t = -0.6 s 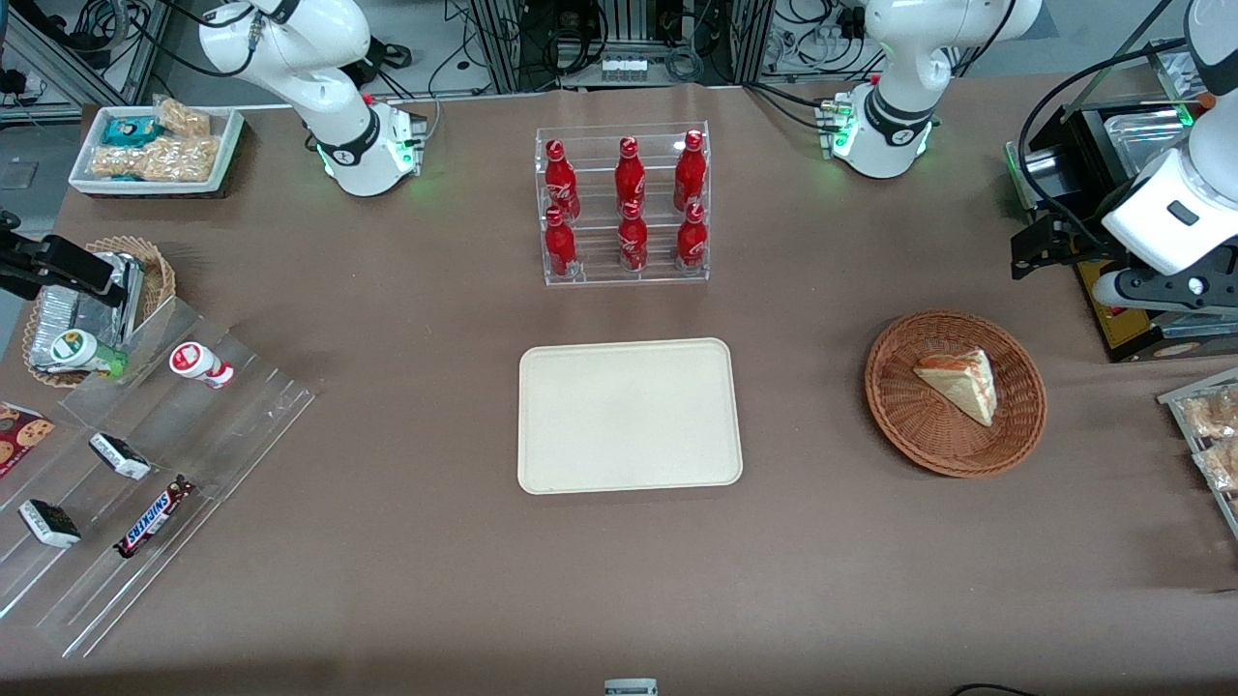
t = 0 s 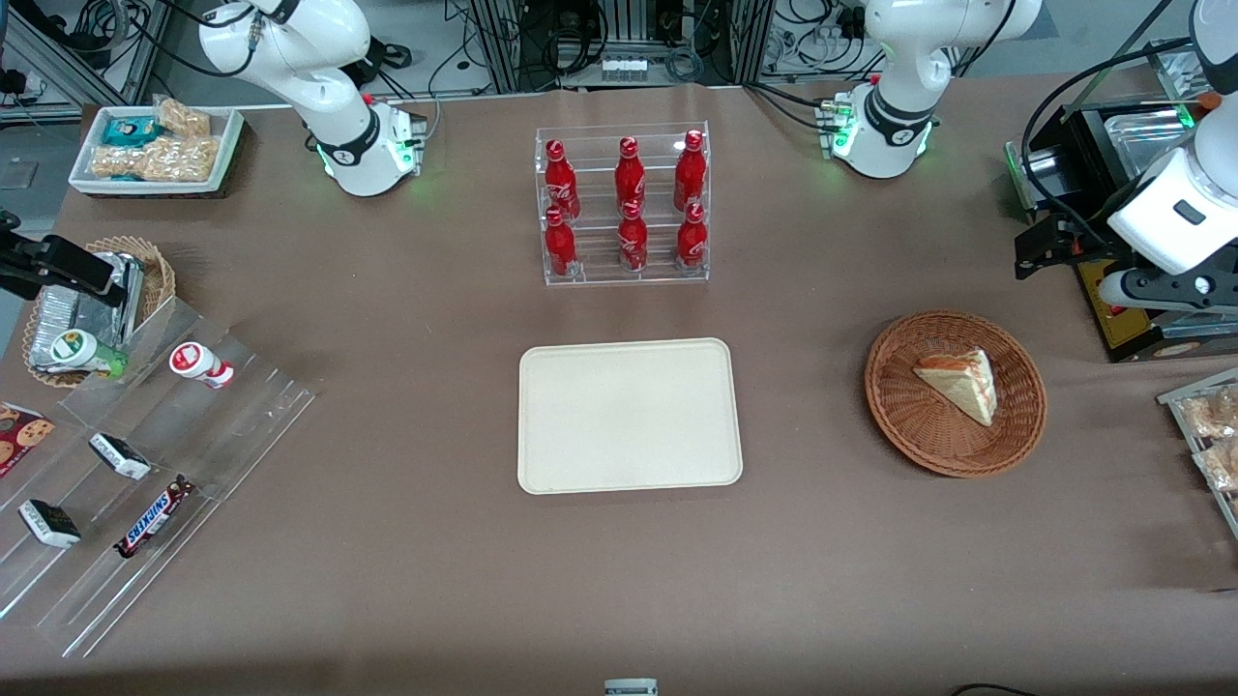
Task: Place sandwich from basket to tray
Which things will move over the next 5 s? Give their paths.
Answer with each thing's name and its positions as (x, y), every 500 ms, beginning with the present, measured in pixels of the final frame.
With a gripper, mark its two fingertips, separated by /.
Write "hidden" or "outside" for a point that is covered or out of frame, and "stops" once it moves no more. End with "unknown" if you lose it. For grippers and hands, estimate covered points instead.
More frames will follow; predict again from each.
wedge sandwich: (961, 383) (961, 383) (961, 383) (961, 383) (961, 383) (961, 383) (961, 383) (955, 384) (893, 393) (757, 398) (659, 410)
gripper: (1020, 273)/(1102, 278) (1023, 272)/(1105, 276) (1024, 291)/(1100, 292) (993, 339)/(1055, 329) (970, 368)/(1013, 337) (967, 387)/(987, 343) (962, 387)/(978, 347) (960, 376)/(964, 365) (892, 379)/(897, 372) (745, 374)/(752, 369) (651, 389)/(659, 386)

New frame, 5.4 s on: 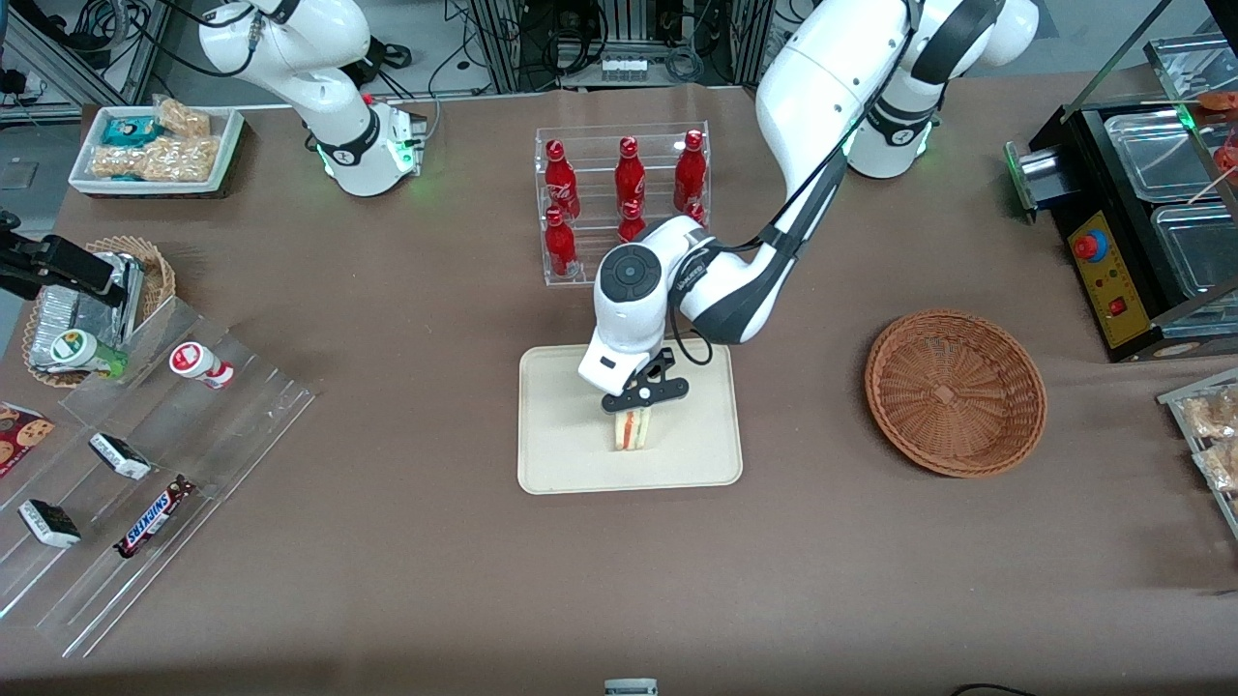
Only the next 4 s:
gripper: (628, 387)/(636, 385) (621, 391)/(637, 387) (606, 384)/(663, 368) (731, 365)/(795, 347) (850, 361)/(916, 345) (968, 336)/(1039, 329) (1027, 298)/(1109, 301) (1021, 289)/(1102, 295) (1009, 277)/(1088, 284)

